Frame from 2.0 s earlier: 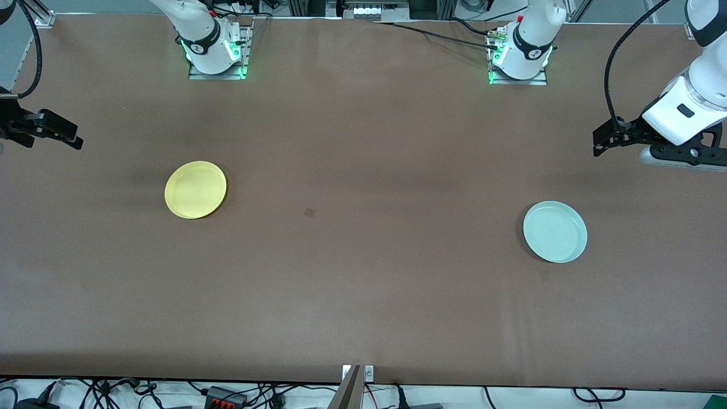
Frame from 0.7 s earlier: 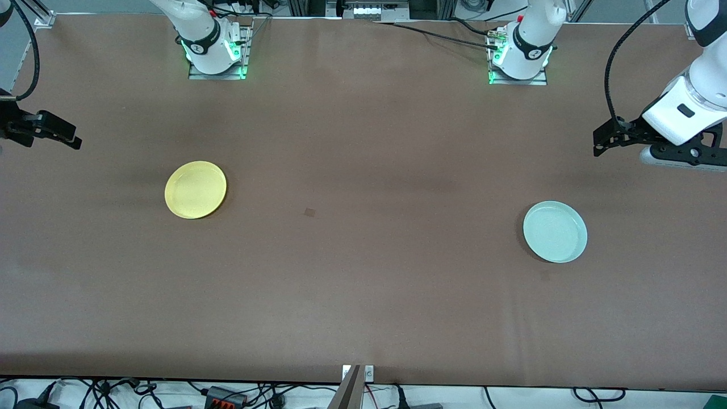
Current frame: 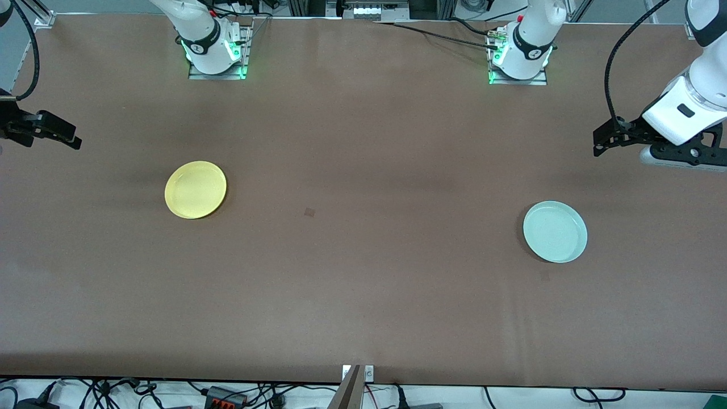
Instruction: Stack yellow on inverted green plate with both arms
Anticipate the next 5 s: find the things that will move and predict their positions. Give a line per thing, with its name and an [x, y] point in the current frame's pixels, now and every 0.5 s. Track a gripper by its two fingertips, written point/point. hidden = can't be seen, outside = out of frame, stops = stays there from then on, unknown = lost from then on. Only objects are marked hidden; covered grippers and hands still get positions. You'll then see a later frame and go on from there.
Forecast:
pale green plate: [556, 232] [556, 232] [556, 232] [556, 232] [556, 232] [556, 232] [556, 232] [556, 233] [555, 238] [546, 226] [503, 222]
robot's left gripper: [596, 153]/[642, 158] [597, 153]/[642, 158] [597, 154]/[642, 158] [594, 173]/[633, 176] [585, 221]/[618, 223] [578, 232]/[605, 234] [575, 233]/[595, 235] [578, 236]/[582, 236] [585, 241]/[586, 241] [583, 229]/[584, 230] [543, 222]/[544, 223]
robot's right gripper: [33, 143]/[77, 145] [33, 143]/[77, 145] [33, 143]/[77, 145] [34, 143]/[78, 146] [34, 144]/[78, 146] [35, 144]/[79, 146] [37, 144]/[80, 147] [37, 144]/[80, 147] [41, 147]/[84, 149] [62, 160]/[102, 162] [95, 176]/[130, 179]

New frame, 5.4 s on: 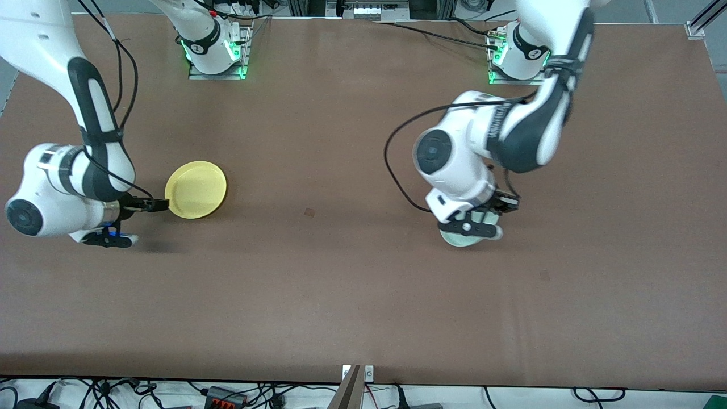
yellow plate: [195, 190] [195, 190] [195, 190] [193, 188] [193, 187] [243, 199] [294, 211] [347, 215] [383, 209] [395, 205] [399, 203]
pale green plate: [468, 219] [456, 211] [448, 207] [430, 207] [405, 208] stops
robot's left gripper: [498, 211]/[499, 211] [469, 200]/[470, 200] [460, 196]/[461, 196] [434, 198]/[443, 194] [375, 196]/[404, 192] [376, 208]/[410, 203] [453, 213]/[493, 212] [527, 214]/[571, 217] [586, 190]/[634, 193] [594, 176]/[640, 181] [602, 169]/[646, 173]
robot's right gripper: [136, 199]/[166, 202] [150, 193]/[176, 197] [158, 183]/[180, 187] [168, 181]/[173, 182] [156, 175]/[157, 176] [155, 181]/[155, 181] [238, 198]/[239, 198] [321, 200]/[322, 201] [360, 187]/[360, 188] [366, 189]/[367, 189] [373, 186]/[373, 186]

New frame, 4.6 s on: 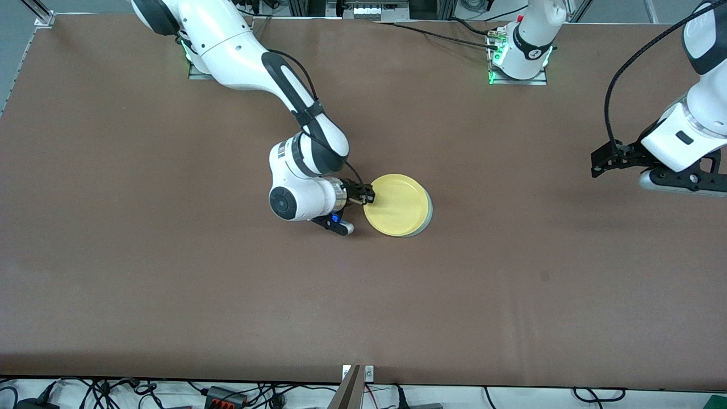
robot's right gripper: [368, 188]/[368, 188] [373, 187]/[373, 187] [372, 186]/[384, 192] [330, 195]/[360, 204] [240, 201]/[274, 206] [134, 211]/[173, 216] [26, 191]/[72, 196] [11, 176]/[58, 180] [24, 165]/[70, 169] [28, 151]/[74, 154] [29, 151]/[74, 154]

